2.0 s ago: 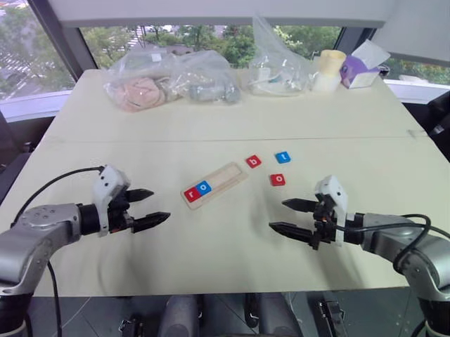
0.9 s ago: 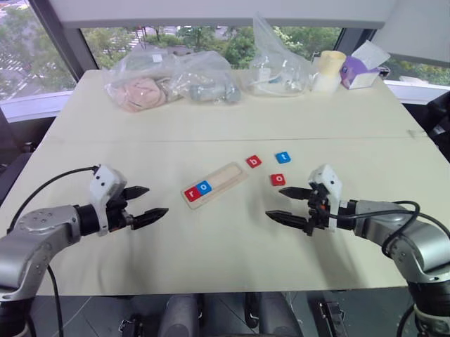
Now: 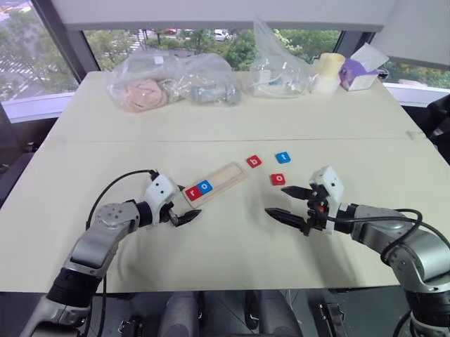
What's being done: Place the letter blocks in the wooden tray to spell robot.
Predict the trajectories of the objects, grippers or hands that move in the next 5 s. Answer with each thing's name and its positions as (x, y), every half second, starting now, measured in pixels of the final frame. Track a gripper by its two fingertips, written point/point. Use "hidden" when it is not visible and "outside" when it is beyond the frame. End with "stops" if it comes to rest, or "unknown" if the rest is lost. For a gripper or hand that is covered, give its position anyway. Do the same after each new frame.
wooden tray: (214, 185) (217, 184) (215, 194) (225, 206) (224, 207) stops
red letter r block: (193, 193) (196, 193) (193, 200) (201, 202) (199, 203) (197, 206) stops
blue letter o block: (205, 187) (207, 187) (207, 196) (215, 202) (213, 203) (211, 206) stops
red letter b block: (253, 161) (255, 161) (252, 161) (254, 161) (251, 161) (250, 161) (247, 161) (264, 147) (304, 194) (296, 205) (296, 206)
left gripper: (186, 188)/(202, 210) (191, 185)/(206, 205) (191, 190)/(199, 214) (203, 190)/(200, 217) (197, 187)/(196, 215) (169, 162)/(184, 184) (167, 161)/(186, 182) (171, 164)/(191, 184) (195, 172)/(210, 196) (194, 174)/(208, 199) (188, 188)/(196, 218)
right gripper: (281, 189)/(264, 209) (279, 187)/(263, 208) (281, 188)/(265, 208) (282, 190)/(265, 208) (282, 186)/(263, 204) (262, 151)/(240, 162) (254, 154)/(237, 164) (269, 142)/(257, 147) (311, 193)/(296, 194) (310, 202)/(285, 199) (313, 196)/(296, 212)

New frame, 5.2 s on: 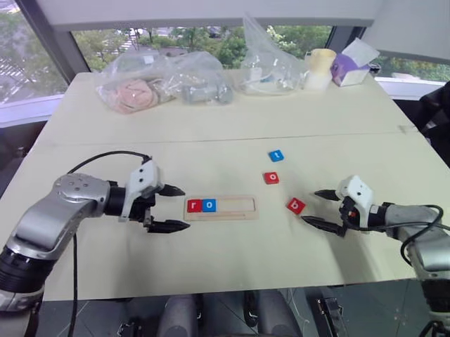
red letter b block: (296, 206) (280, 198) (253, 186) (233, 198) (225, 202) stops
left gripper: (186, 194)/(191, 225) (178, 195)/(184, 226) (170, 194)/(178, 223) (171, 195)/(180, 224) (174, 194)/(185, 223) (176, 193)/(188, 221) (177, 190)/(189, 218) (178, 189)/(189, 218) (178, 191)/(190, 219) (178, 192)/(189, 220) (176, 195)/(187, 223)
right gripper: (314, 193)/(300, 217) (287, 188)/(277, 209) (256, 178)/(252, 195) (235, 190)/(233, 206) (226, 194)/(225, 209) (223, 187)/(221, 210) (233, 181)/(229, 210) (243, 179)/(235, 207) (241, 174)/(232, 202) (249, 169)/(239, 197) (241, 176)/(232, 206)

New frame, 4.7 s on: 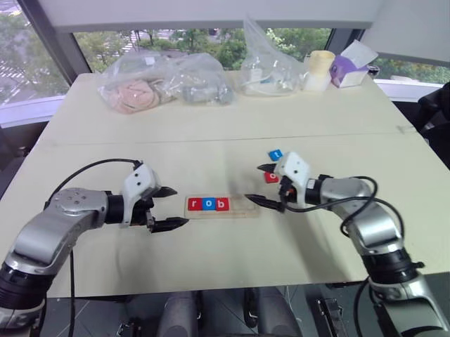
red letter o block: (271, 177) (271, 177) (270, 177) (270, 177) (269, 176) (291, 185) (285, 206) (281, 211) (281, 212) (258, 204) (242, 204)
left gripper: (178, 193)/(189, 220) (174, 197)/(186, 224) (174, 196)/(186, 224) (178, 189)/(190, 216) (183, 182)/(195, 209) (186, 189)/(198, 217) (191, 189)/(201, 217) (183, 190)/(189, 220) (182, 201)/(186, 235) (182, 202)/(186, 235) (189, 198)/(195, 231)
right gripper: (257, 167)/(245, 195) (231, 182)/(224, 213) (232, 176)/(221, 204) (252, 174)/(239, 192) (272, 171)/(257, 179) (298, 180)/(281, 185) (297, 198)/(268, 202) (290, 204)/(279, 229) (287, 206)/(283, 224) (263, 197)/(260, 213) (246, 196)/(245, 211)

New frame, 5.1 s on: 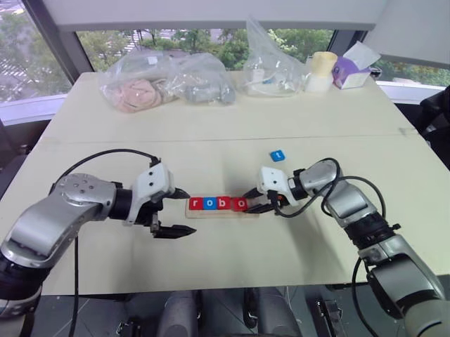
red letter o block: (240, 204) (236, 201) (239, 209) (236, 208) (235, 212) stops
blue letter t block: (277, 156) (277, 156) hidden (274, 155) (274, 155) (272, 154) (272, 154) (321, 164) (313, 205) (304, 212) (304, 212)
left gripper: (191, 197)/(197, 230) (190, 199)/(198, 232) (191, 194)/(198, 227) (191, 195)/(198, 227) (189, 193)/(197, 223) (193, 174)/(203, 203) (184, 159)/(200, 185) (191, 165)/(207, 191) (200, 175)/(211, 203) (197, 184)/(204, 215) (195, 196)/(199, 231)
right gripper: (243, 196)/(243, 211) (239, 193)/(238, 209) (236, 157)/(232, 187) (246, 170)/(240, 199) (248, 171)/(242, 197) (285, 150)/(265, 158) (278, 149)/(264, 156) (329, 161)/(313, 164) (327, 197)/(305, 197) (326, 190)/(304, 200) (321, 187)/(309, 214)

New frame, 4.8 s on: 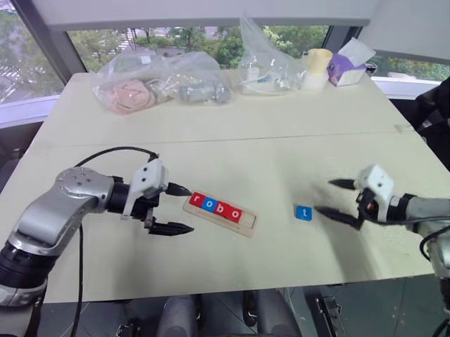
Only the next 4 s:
blue letter t block: (304, 213) (304, 212) (296, 203) (255, 211) (253, 214) (251, 216) (249, 217) stops
left gripper: (192, 194)/(195, 229) (200, 198)/(205, 235) (197, 197)/(201, 232) (193, 197)/(196, 231) (192, 198)/(197, 231) (192, 199)/(197, 232) (193, 197)/(199, 229) (194, 194)/(202, 226) (195, 192)/(202, 225)
right gripper: (328, 182)/(314, 208) (310, 196)/(301, 223) (300, 197)/(295, 211) (262, 206)/(255, 220) (259, 205)/(250, 223) (256, 204)/(246, 227) (259, 197)/(244, 224) (264, 188)/(249, 213) (266, 184)/(250, 209)

